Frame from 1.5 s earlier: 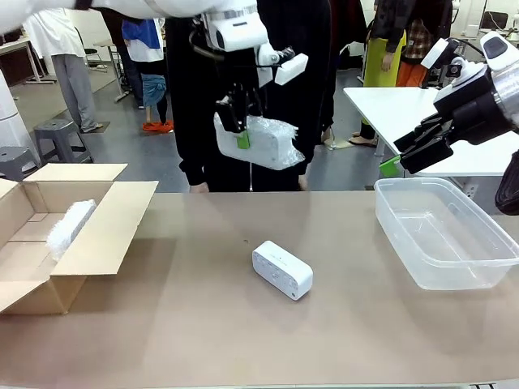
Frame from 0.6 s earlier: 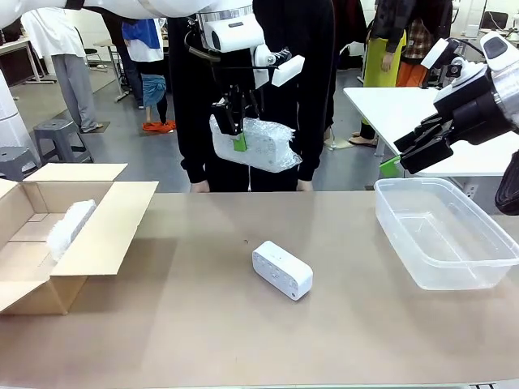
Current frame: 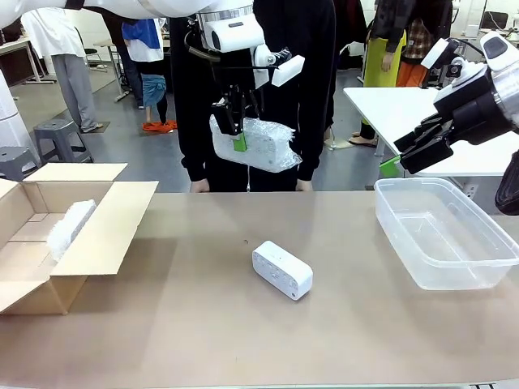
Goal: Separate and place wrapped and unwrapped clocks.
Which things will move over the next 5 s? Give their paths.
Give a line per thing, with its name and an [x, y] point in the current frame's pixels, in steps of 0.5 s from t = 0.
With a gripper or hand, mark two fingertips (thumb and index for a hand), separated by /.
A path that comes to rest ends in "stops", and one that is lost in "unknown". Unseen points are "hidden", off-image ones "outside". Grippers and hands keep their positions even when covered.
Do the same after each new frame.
bubble-wrapped clock: [254, 143] [242, 135] [230, 127] [143, 156] [50, 199] [39, 202] [22, 197] [29, 209] [33, 220] [36, 230] [36, 230]
robot's left gripper: [242, 150]/[254, 139] [242, 150]/[254, 139] [225, 138]/[232, 127] [104, 159]/[98, 153] [64, 204]/[48, 203] [61, 213]/[45, 212] [39, 198]/[19, 200] [47, 208]/[27, 209] [52, 214]/[22, 215] [53, 210]/[18, 211] [23, 191]/outside

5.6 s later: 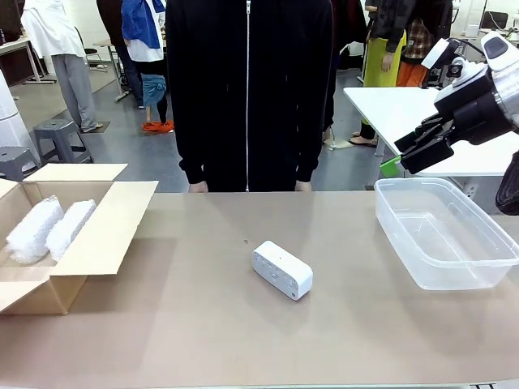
hand on the right: [295, 198]/[299, 207] [295, 198]/[299, 207] [295, 198]/[299, 207] [294, 198]/[298, 207] [295, 198]/[299, 207] [295, 198]/[299, 207] [296, 198]/[300, 207] [296, 198]/[300, 207] [296, 198]/[300, 207] [295, 183]/[303, 190] [277, 163]/[293, 180]
robot's left gripper: outside [3, 174]/outside [2, 171]/outside [2, 171]/outside [2, 171]/outside [7, 170]/outside [112, 146]/[101, 140] [93, 179]/[110, 151] [89, 190]/[101, 160] stops

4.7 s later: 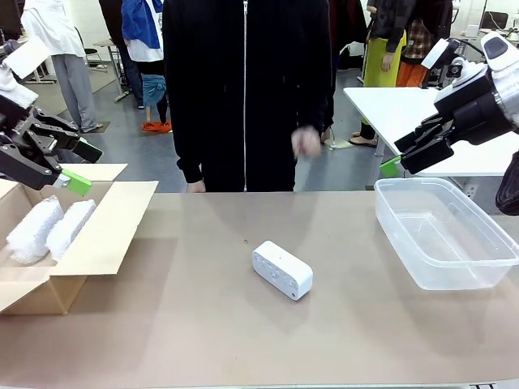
hand on the left: [204, 199]/[200, 209] [201, 199]/[197, 210] [196, 203]/[192, 214] [190, 199]/[186, 210] [201, 199]/[197, 209] [206, 199]/[201, 209] stops
hand on the right: [295, 153]/[310, 156] [265, 169]/[282, 196] [264, 174]/[281, 204] [260, 174]/[279, 204] [265, 174]/[282, 205] [267, 173]/[284, 201] outside outside outside outside outside
robot's right gripper: [398, 148]/[385, 170] [398, 148]/[385, 170] [398, 148]/[385, 170] [398, 148]/[385, 170] [391, 152]/[376, 175] [319, 206]/[289, 234] [291, 244]/[266, 270] [294, 251]/[274, 277] [290, 254]/[269, 277] [290, 258]/[270, 281] [288, 261]/[273, 277]

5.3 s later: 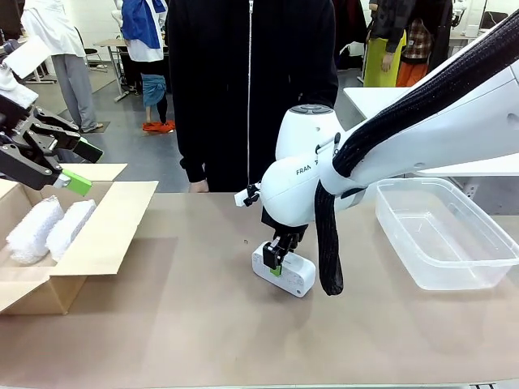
white rectangular clock: [284, 269] [287, 267] [299, 223] [308, 166] [309, 154] [308, 155] [308, 155] [362, 147] [429, 135] [419, 186] [427, 224]
robot's right gripper: [286, 265]/[276, 275] [288, 262]/[276, 275] [303, 222]/[289, 235] [310, 151]/[293, 164] [311, 148]/[294, 161] [311, 148]/[294, 161] [311, 148]/[294, 161] [378, 114]/[358, 119] [437, 134]/[417, 135] [430, 185]/[411, 185] [437, 221]/[418, 221]

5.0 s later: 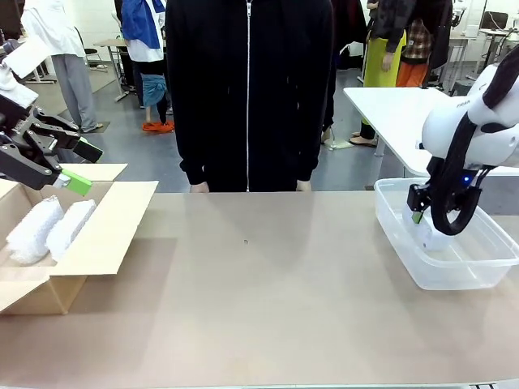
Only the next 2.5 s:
white rectangular clock: [427, 224] [432, 233] stops
robot's right gripper: [437, 221]/[418, 221] [446, 227]/[421, 226] [464, 207]/[428, 207] [486, 160]/[445, 160] [489, 154]/[446, 154] [490, 153]/[448, 153]

